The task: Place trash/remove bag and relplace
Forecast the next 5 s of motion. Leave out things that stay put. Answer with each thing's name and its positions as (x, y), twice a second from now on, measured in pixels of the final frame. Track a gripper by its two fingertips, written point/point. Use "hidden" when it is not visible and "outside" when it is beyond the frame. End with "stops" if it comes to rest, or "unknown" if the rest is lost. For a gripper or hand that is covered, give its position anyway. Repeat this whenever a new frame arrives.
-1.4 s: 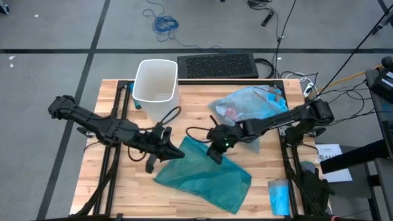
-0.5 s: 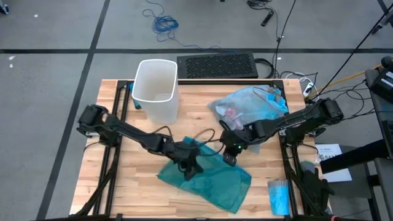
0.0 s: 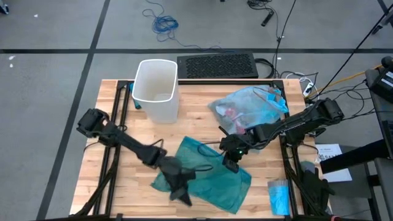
empty teal trash bag: (204, 176) (204, 176) (203, 177) (202, 177) (199, 185) (198, 191) (198, 193) (200, 193) (203, 173) (203, 160) (199, 160)
robot's left gripper: (191, 206)/(191, 207) (207, 176)/(207, 177) (198, 165)/(199, 165) (203, 171)/(203, 171) (192, 216)/(192, 217) (194, 195)/(194, 195) (194, 195)/(194, 195) (200, 182)/(200, 182) (194, 159)/(194, 160) (193, 154)/(193, 155) (194, 148)/(194, 149)
robot's right gripper: (222, 164)/(222, 164) (222, 168)/(222, 168) (217, 177)/(217, 177) (216, 173)/(216, 173) (218, 168)/(218, 168) (220, 173)/(221, 169) (221, 175)/(223, 169) (217, 171)/(217, 171) (209, 150)/(209, 150) (210, 136)/(210, 136) (203, 143)/(203, 143)

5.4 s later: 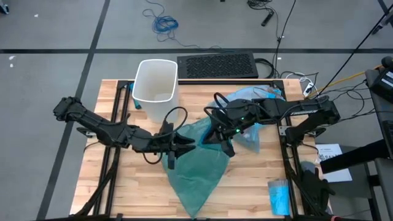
empty teal trash bag: (196, 161) (196, 159) (197, 156) (197, 156) (198, 152) (198, 147) (188, 142) (178, 136) (162, 126) (147, 108) (132, 89)
robot's left gripper: (195, 142)/(196, 147) (198, 138)/(200, 148) (208, 138)/(209, 144) (206, 145)/(206, 145) (200, 142)/(200, 142) (193, 128)/(193, 128) (183, 124)/(183, 124) (168, 114)/(168, 114) (148, 100)/(148, 100) (125, 71)/(125, 71) (109, 48)/(109, 48)
robot's right gripper: (202, 142)/(202, 142) (201, 139)/(201, 139) (199, 141)/(199, 141) (199, 139)/(199, 139) (215, 135)/(213, 126) (220, 131)/(218, 123) (227, 117)/(225, 108) (222, 100)/(224, 92) (209, 88)/(211, 82) (196, 88)/(198, 83) (189, 95)/(190, 88)

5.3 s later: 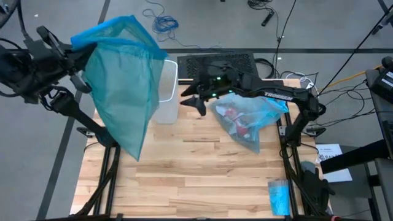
white plastic bin: (157, 91) (157, 91) (157, 91) (157, 90) (158, 88) (165, 85) (177, 103) (184, 120) (192, 121) stops
robot's right gripper: (180, 103)/(181, 96) (174, 102)/(174, 95) (167, 101)/(167, 94) (164, 108)/(163, 101) (167, 105)/(167, 98) (173, 104)/(173, 104) (189, 115)/(189, 115) (200, 134)/(200, 134) (206, 139)/(206, 139) (204, 141)/(204, 138) (203, 134)/(202, 129)

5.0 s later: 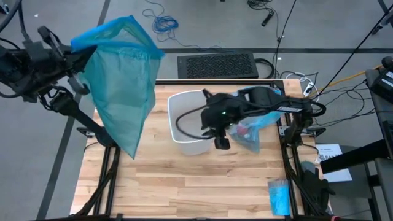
empty teal trash bag: (120, 76) (133, 88) (160, 117) (180, 114) (199, 103) (209, 106) (210, 119) (207, 130) (205, 118) (210, 107) (203, 122)
robot's left gripper: (105, 46)/(105, 46) (115, 61)/(115, 61) (153, 89)/(153, 89) (158, 80)/(158, 80) (182, 84)/(182, 84) (188, 77)/(188, 77) (204, 85)/(204, 85) (209, 76)/(209, 76) (212, 72)/(212, 72) (193, 84)/(193, 84) (189, 80)/(189, 80)
robot's right gripper: (203, 134)/(202, 129) (199, 116)/(199, 110) (199, 104)/(200, 98) (219, 86)/(220, 81) (235, 78)/(237, 72) (259, 64)/(261, 58) (259, 70)/(260, 64) (248, 87)/(249, 80) (246, 81)/(247, 79) (247, 83)/(248, 80) (249, 77)/(250, 75)

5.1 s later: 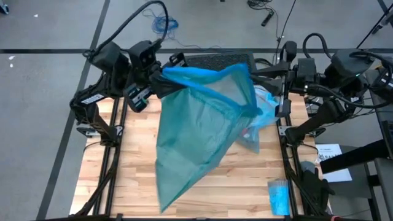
empty teal trash bag: (201, 125) (196, 124) (195, 117) (198, 106) (196, 101) (195, 103) (195, 100) (195, 102) stops
robot's left gripper: (189, 82)/(189, 82) (202, 64)/(202, 64) (211, 70)/(211, 70) (207, 56)/(207, 56) (200, 50)/(200, 50) (196, 63)/(196, 63) (191, 62)/(191, 62) (190, 65)/(190, 65) (191, 65)/(191, 65) (191, 65)/(191, 65) (190, 68)/(190, 68)
robot's right gripper: (250, 76)/(251, 74) (245, 86)/(245, 84) (234, 98)/(234, 95) (226, 117)/(225, 114) (201, 122)/(201, 122) (191, 121)/(191, 121) (192, 114)/(192, 114) (198, 99)/(198, 99) (194, 124)/(194, 124) (188, 127)/(188, 127) (187, 122)/(187, 122)

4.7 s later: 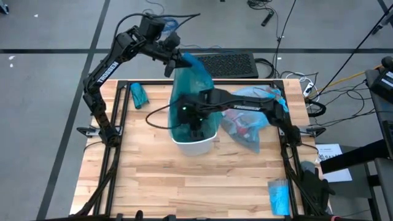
robot's left gripper: (191, 66)/(191, 66) (190, 68)/(190, 68) (190, 69)/(190, 69) (187, 74)/(187, 74) (183, 86)/(183, 86) (174, 90)/(174, 93) (163, 79)/(162, 85) (159, 75)/(160, 82) (160, 73)/(161, 80) (160, 72)/(161, 79) (158, 79)/(160, 87)
robot's right gripper: (187, 128)/(187, 128) (189, 115)/(189, 115) (184, 118)/(184, 118) (188, 129)/(188, 129) (190, 130)/(190, 130) (190, 130)/(190, 130) (190, 129)/(190, 129) (190, 118)/(190, 118) (183, 115)/(183, 115) (186, 121)/(186, 121) (194, 95)/(195, 92)

